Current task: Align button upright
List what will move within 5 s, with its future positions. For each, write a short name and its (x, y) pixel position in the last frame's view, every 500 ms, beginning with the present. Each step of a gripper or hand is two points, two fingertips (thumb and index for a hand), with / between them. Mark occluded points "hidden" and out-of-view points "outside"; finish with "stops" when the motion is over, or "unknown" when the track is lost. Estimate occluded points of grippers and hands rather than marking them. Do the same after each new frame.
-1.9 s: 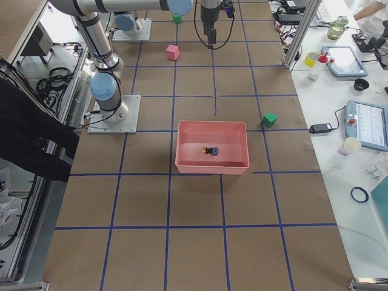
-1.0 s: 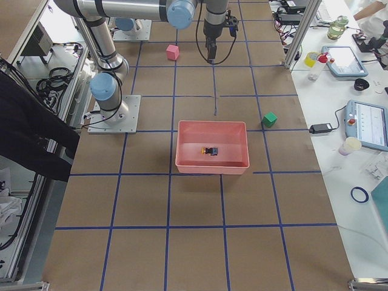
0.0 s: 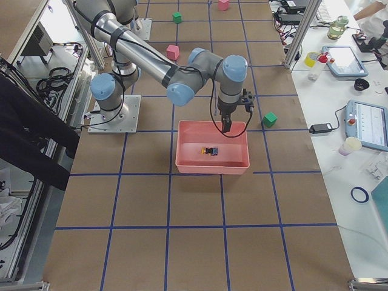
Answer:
yellow-capped black push button: (210, 151) (210, 151) (210, 151) (210, 151) (210, 151) (210, 151) (210, 150) (211, 147) (220, 117) (228, 88) (228, 67)
robot's right gripper: (222, 119)/(224, 135) (219, 129)/(220, 145) (216, 137)/(217, 152) (215, 139)/(216, 155) (214, 141)/(215, 156) (215, 145)/(215, 160) (212, 146)/(212, 159) (212, 148)/(212, 155) (223, 128)/(224, 136) (233, 90)/(234, 97) (231, 58)/(231, 63)

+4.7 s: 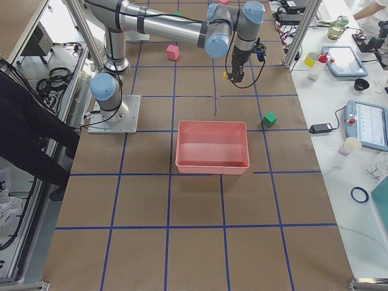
yellow-capped black push button: (231, 76) (226, 62) (221, 49) (217, 55) (214, 60) stops
human hand on the left: outside outside outside outside outside outside outside outside outside (70, 82)/(73, 86) (65, 65)/(67, 70)
robot's left gripper: outside outside outside/(184, 8) (184, 10)/(184, 18) (186, 11)/(186, 19) (189, 14)/(189, 22) (191, 21)/(190, 29) (192, 29)/(191, 37) (196, 37)/(195, 44) (201, 43)/(200, 50) (204, 49)/(203, 57)
robot's right gripper: (233, 76)/(234, 82) (228, 52)/(228, 57) (219, 54)/(219, 59) (216, 58)/(217, 63) (215, 60)/(216, 65) (213, 56)/(215, 65) (219, 46)/(222, 57) (224, 47)/(228, 59) (221, 49)/(224, 63) (220, 48)/(223, 62) (220, 44)/(222, 57)

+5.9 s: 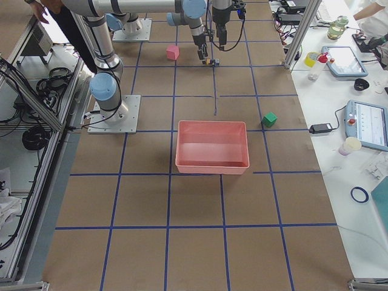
yellow-capped black push button: (213, 62) (213, 62) (213, 62) (210, 58) (207, 54) (204, 50) (201, 52) (199, 54) (198, 56) (198, 58) (198, 59)
robot's left gripper: (207, 57)/(205, 64) (209, 60)/(207, 67) (210, 61)/(208, 67) (207, 61)/(206, 65) (205, 53)/(205, 57) (200, 50)/(202, 53) (195, 52)/(199, 53) (195, 53)/(200, 54) (195, 55)/(200, 56) (195, 57)/(200, 58) (195, 58)/(200, 59)
robot's right gripper: (219, 38)/(222, 50) (219, 39)/(221, 50) (218, 39)/(221, 51) (218, 40)/(221, 51) (218, 40)/(220, 52) (217, 41)/(219, 53) (215, 41)/(218, 53) stops

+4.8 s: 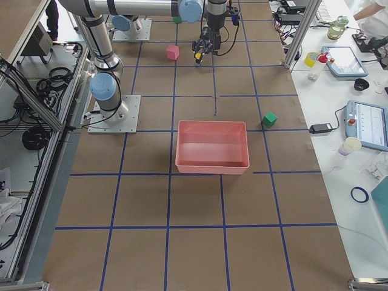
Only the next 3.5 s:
robot's left gripper: (195, 58)/(200, 59) (195, 58)/(200, 59) (194, 55)/(204, 57) (199, 45)/(210, 47) (209, 24)/(221, 25) (209, 8)/(217, 12) outside outside

